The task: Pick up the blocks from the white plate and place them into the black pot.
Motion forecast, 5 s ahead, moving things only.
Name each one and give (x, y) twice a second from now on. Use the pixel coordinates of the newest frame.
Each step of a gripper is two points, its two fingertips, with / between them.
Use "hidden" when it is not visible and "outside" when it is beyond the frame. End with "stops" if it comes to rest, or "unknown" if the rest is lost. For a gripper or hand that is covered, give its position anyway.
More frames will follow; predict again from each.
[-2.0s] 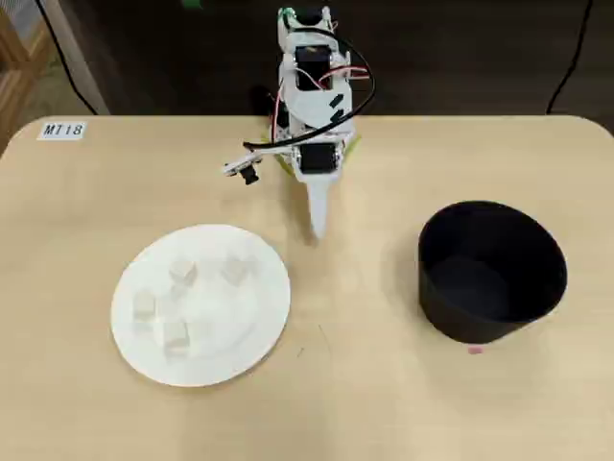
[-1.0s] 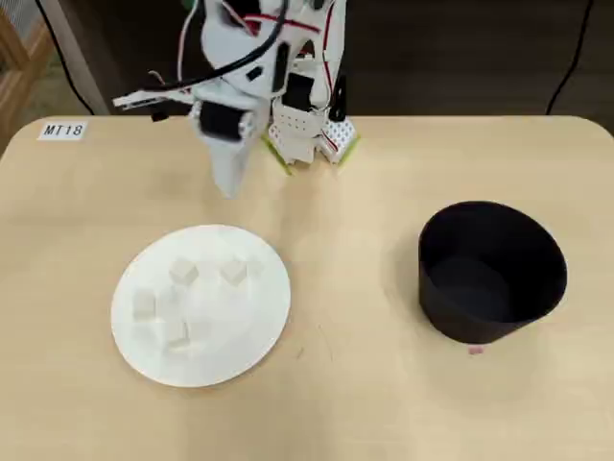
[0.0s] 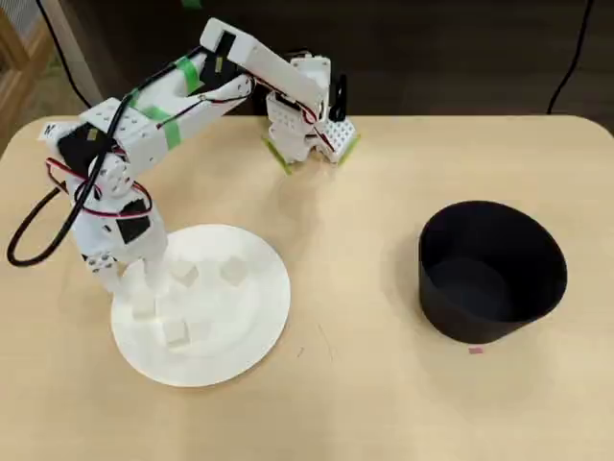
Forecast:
small white cube: (144, 305) (145, 306) (146, 306) (148, 306) (268, 289) (379, 273) (452, 262) (505, 264) (485, 307) stops
gripper: (148, 283)/(130, 290) (157, 291)/(111, 313) (163, 290)/(121, 308) (160, 302)/(144, 309) (125, 348)/(109, 358) (395, 252)/(404, 262) (521, 230)/(539, 234) (500, 260)/(532, 273) (442, 256)/(442, 256) (220, 209)/(220, 209) (197, 226)/(197, 226)

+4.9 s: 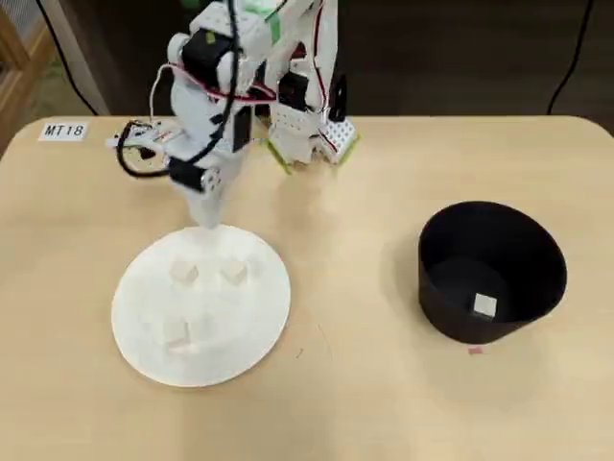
small white cube: (485, 307) (485, 307) (485, 307) (485, 307) (485, 307) (485, 307) (485, 307) (480, 306) (468, 303) stops
small white cube: (183, 272) (183, 272) (183, 272) (183, 274) (226, 273) (335, 265) (443, 257) (501, 254) (481, 261) (473, 264) (473, 264)
gripper: (210, 227)/(210, 227) (182, 243)/(163, 265) (189, 248)/(163, 283) (188, 261)/(171, 287) (182, 272)/(174, 284) (254, 281)/(251, 289) (516, 248)/(534, 248) (505, 263)/(524, 264) (480, 269)/(492, 271) (324, 313)/(324, 313) (219, 296)/(219, 296)

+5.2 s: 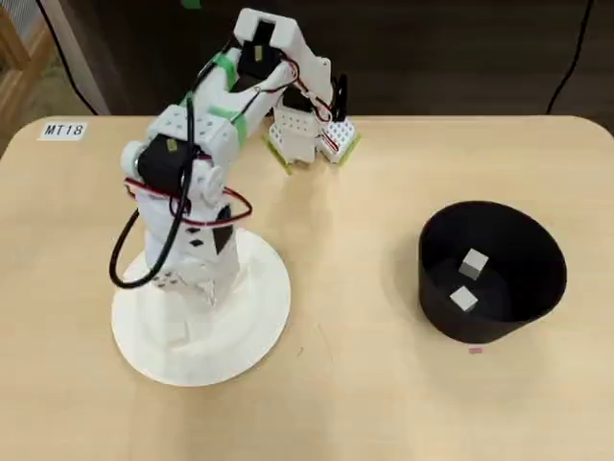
small white cube: (176, 334) (176, 334) (176, 334) (176, 334) (167, 339) (159, 344) (224, 326) (317, 308) (397, 299) (477, 290) (496, 305)
gripper: (212, 298)/(212, 298) (201, 306)/(176, 308) (197, 321)/(150, 334) (189, 328)/(149, 342) (189, 329)/(153, 341) (184, 339)/(168, 345) (170, 359)/(154, 369) (472, 241)/(486, 248) (497, 239)/(511, 241) (491, 259)/(511, 265) (476, 253)/(486, 256)

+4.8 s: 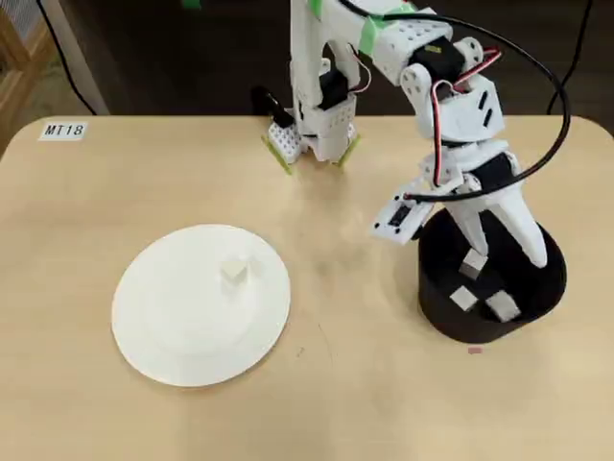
small white cube: (502, 307) (487, 302) stops
small white cube: (233, 271) (233, 271) (233, 271) (233, 271) (233, 271) (233, 271) (232, 271) (231, 271) (212, 278) (335, 247) (442, 227)
gripper: (489, 254)/(544, 268) (382, 252)/(382, 252) (253, 248)/(253, 248) (232, 254)/(224, 258) (241, 238)/(205, 275) (235, 246)/(201, 292) (243, 245)/(214, 295) (244, 253)/(232, 271) (233, 267)/(224, 279) (294, 263)/(290, 268) (491, 207)/(500, 204)

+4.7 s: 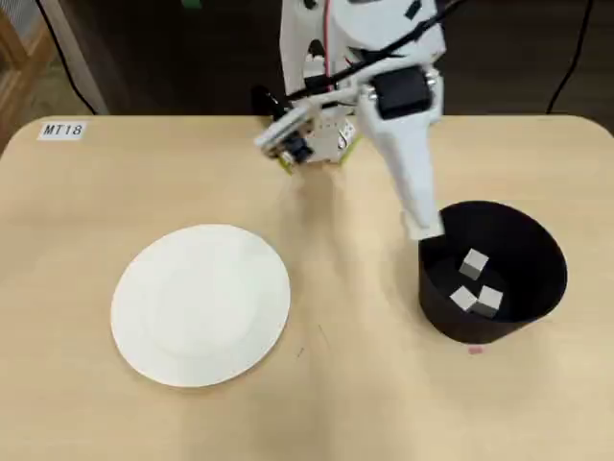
small white cube: (422, 224) (455, 229) (480, 238) (478, 263) (477, 282) stops
gripper: (414, 228)/(419, 228) (478, 228)/(486, 227) (481, 233)/(494, 233) (470, 240)/(470, 240) (315, 207)/(315, 207) (325, 183)/(325, 183) (325, 211)/(325, 211) (323, 225)/(323, 225) stops

